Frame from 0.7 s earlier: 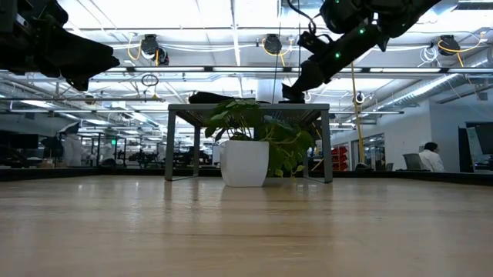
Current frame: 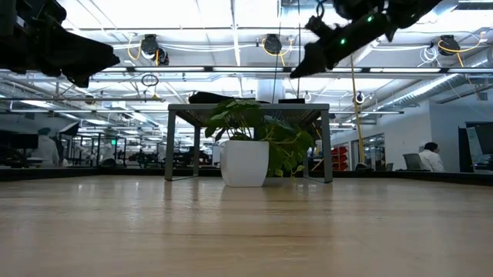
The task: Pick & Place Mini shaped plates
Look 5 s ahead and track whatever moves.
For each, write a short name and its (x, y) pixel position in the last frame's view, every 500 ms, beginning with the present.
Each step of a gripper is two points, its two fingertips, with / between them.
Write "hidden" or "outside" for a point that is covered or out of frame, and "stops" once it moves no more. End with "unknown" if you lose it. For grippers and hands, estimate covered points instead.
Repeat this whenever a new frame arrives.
robot's left gripper: (126, 48)/(118, 39) (126, 46)/(118, 36) (125, 48)/(118, 39) (125, 48)/(118, 39) (125, 48)/(118, 39) (128, 52)/(122, 44) (131, 71)/(133, 65) stops
robot's right gripper: (292, 76)/(294, 76) (331, 30)/(333, 31) (374, 21)/(376, 25) (368, 45)/(371, 50) (361, 60)/(364, 64) (364, 71)/(366, 76) (364, 86)/(367, 90) (364, 92)/(367, 96) stops

